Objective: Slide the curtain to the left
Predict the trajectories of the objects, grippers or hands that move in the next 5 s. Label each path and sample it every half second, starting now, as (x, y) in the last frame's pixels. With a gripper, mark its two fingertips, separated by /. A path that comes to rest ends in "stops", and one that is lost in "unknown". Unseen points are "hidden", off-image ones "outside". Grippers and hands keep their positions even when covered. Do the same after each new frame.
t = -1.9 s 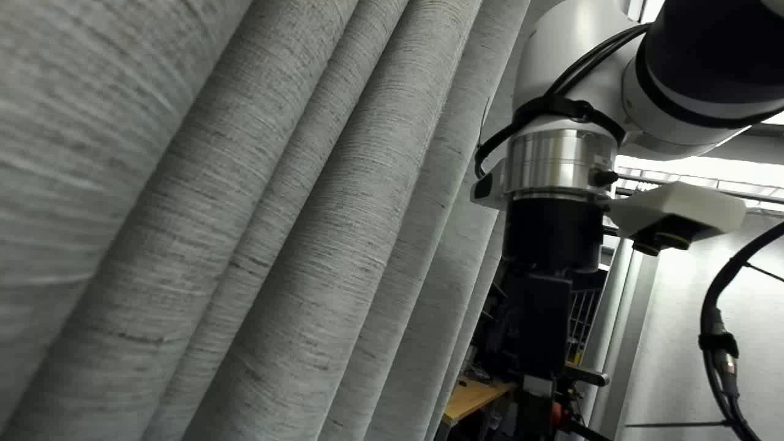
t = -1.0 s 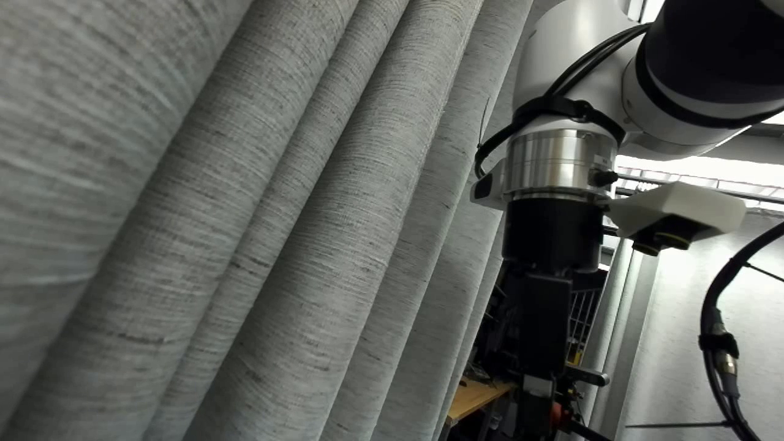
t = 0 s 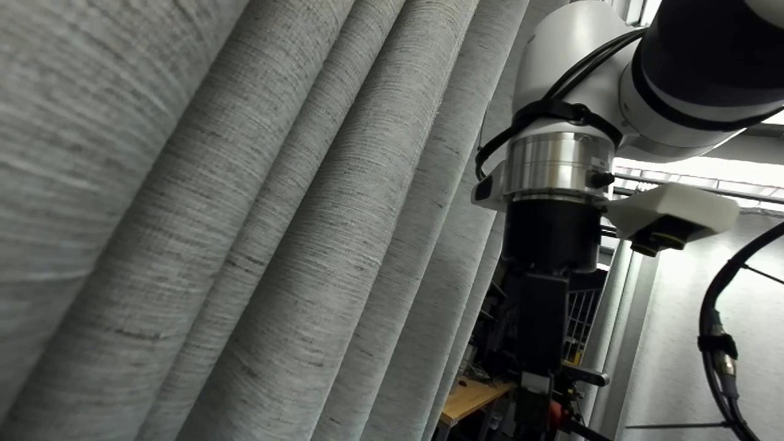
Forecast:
gripper: (532, 388)/(528, 423) (550, 388)/(531, 401) (592, 394)/(559, 390) (623, 398)/(583, 383) (624, 403)/(584, 389) (653, 422)/(611, 408) (633, 406)/(599, 397) (632, 404)/(598, 395) (587, 369)/(559, 362) (528, 317)/(505, 299) (514, 292)/(493, 270)

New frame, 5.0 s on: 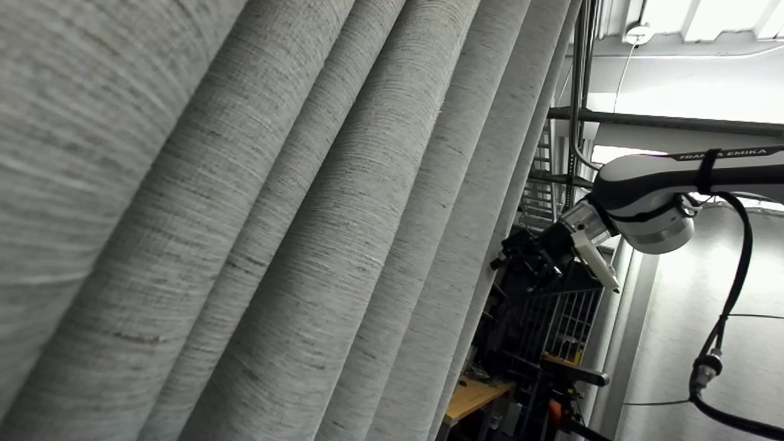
grey fabric curtain: (255, 211) (255, 211) (254, 211) (252, 209) (250, 208) (249, 208) (247, 208) (242, 209) (244, 210) (287, 216) (368, 220)
gripper: (514, 292)/(493, 270) (512, 289)/(492, 271) (495, 243)/(478, 231) (487, 222)/(467, 210) (496, 202)/(476, 188) (485, 190)/(476, 184) (463, 170)/(462, 170) (436, 99)/(436, 98) outside outside outside

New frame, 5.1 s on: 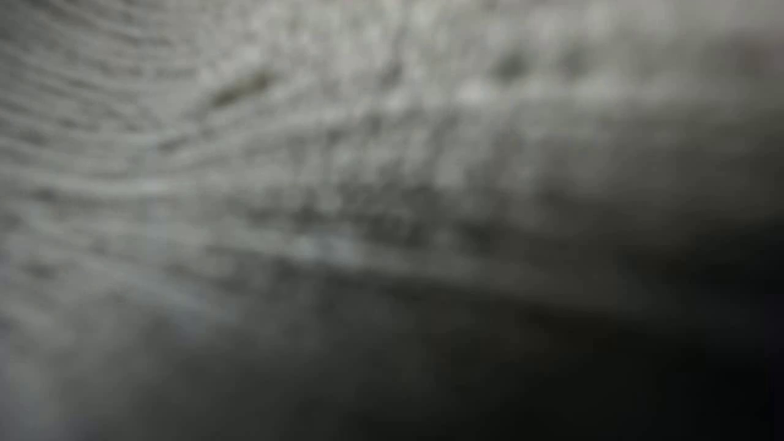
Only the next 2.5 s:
grey fabric curtain: (392, 221) (348, 218) (304, 216) (234, 206) (161, 195) (122, 189)

